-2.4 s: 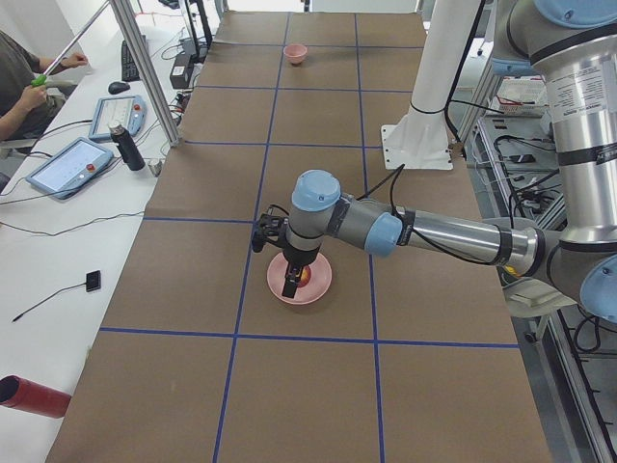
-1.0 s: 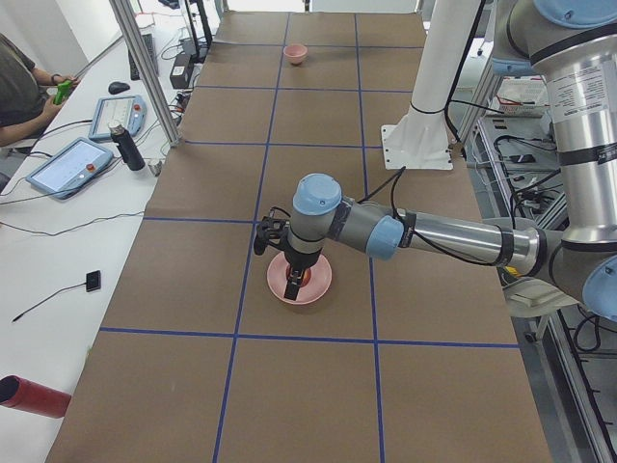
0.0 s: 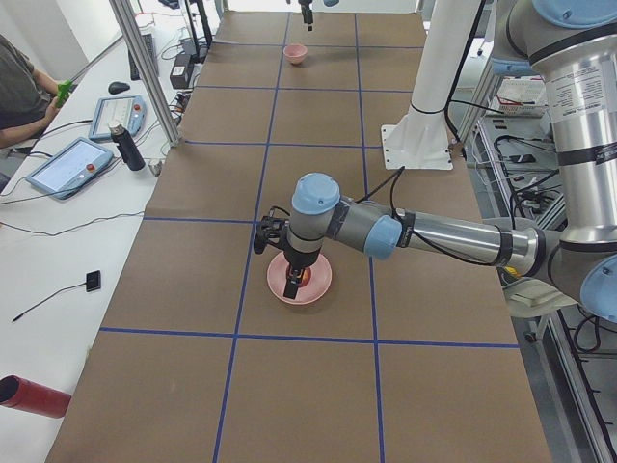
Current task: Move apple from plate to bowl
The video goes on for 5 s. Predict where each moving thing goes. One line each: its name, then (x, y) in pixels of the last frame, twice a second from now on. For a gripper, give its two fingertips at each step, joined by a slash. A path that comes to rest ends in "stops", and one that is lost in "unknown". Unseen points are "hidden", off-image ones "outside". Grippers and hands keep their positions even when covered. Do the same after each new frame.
small pink bowl: (295, 54) (295, 54) (295, 54) (295, 54) (295, 54) (296, 55) (289, 76) (277, 105) (271, 122) (270, 127) (269, 133)
right gripper: (309, 31)/(310, 27) (305, 37)/(306, 33) (302, 42)/(303, 38) (300, 47)/(301, 43) (298, 51)/(299, 48) (297, 51)/(298, 48) (290, 71)/(292, 68) (280, 100)/(283, 97) (275, 117)/(278, 114) (275, 123)/(277, 120) (274, 128)/(277, 125)

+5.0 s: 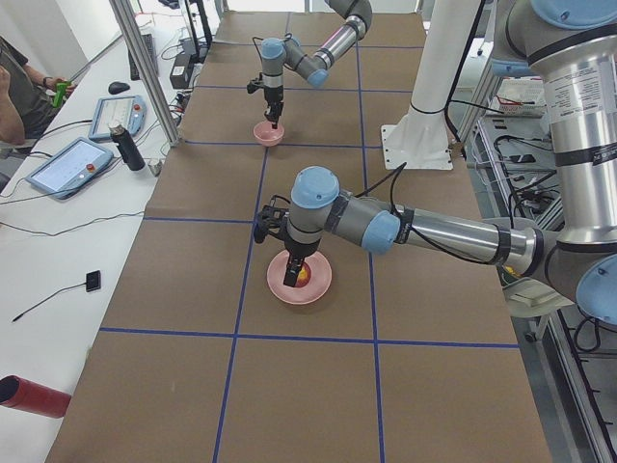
red-yellow apple: (300, 275) (300, 275) (300, 275) (300, 275) (300, 275) (300, 275) (300, 275) (300, 275) (300, 271) (299, 267) (296, 241)
left gripper: (289, 286)/(294, 270) (293, 284)/(296, 268) (294, 282)/(297, 267) (290, 282)/(295, 267) (285, 281)/(293, 267) (283, 281)/(292, 267) (286, 282)/(295, 268) (290, 282)/(298, 268) (290, 280)/(299, 265) (291, 276)/(298, 261) (289, 250)/(295, 236)
right gripper: (274, 128)/(277, 125) (271, 124)/(278, 119) (272, 117)/(281, 110) (278, 103)/(286, 97) (283, 90)/(291, 83) (287, 80)/(295, 73) (287, 80)/(295, 73) (287, 80)/(295, 73) (287, 75)/(295, 68) (287, 69)/(294, 62) (289, 59)/(295, 53)

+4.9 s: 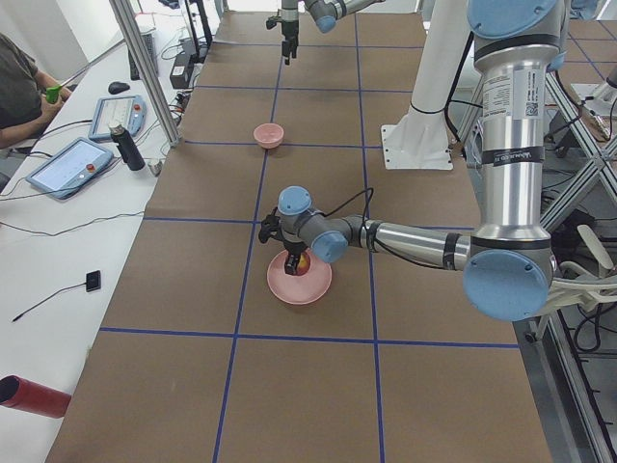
red-yellow apple: (299, 263) (288, 188) (281, 153) (273, 124) (272, 126) (270, 129) stops
left gripper: (291, 273)/(298, 258) (282, 195)/(288, 182) (276, 159)/(281, 148) (270, 129)/(273, 119) (269, 129)/(272, 120) (269, 132)/(271, 122) (268, 134)/(270, 124) (272, 175)/(276, 163) (271, 225)/(276, 212) (248, 292)/(255, 277) (249, 300)/(255, 286)
right gripper: (286, 65)/(294, 58) (294, 46)/(297, 40) (296, 43)/(298, 38) (297, 42)/(299, 37) (297, 41)/(299, 37) (296, 41)/(298, 37) (296, 41)/(298, 37) (295, 38)/(297, 34) (294, 35)/(296, 30) (294, 30)/(295, 26) (293, 30)/(295, 26)

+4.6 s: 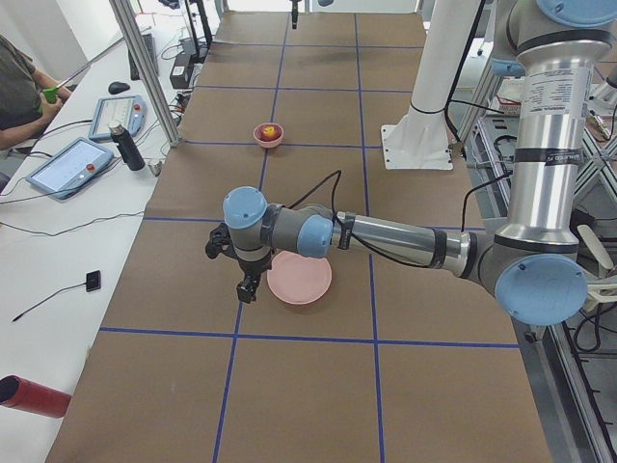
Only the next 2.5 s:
left gripper: (245, 302)/(252, 287) (250, 300)/(256, 285) (255, 298)/(261, 284) stops

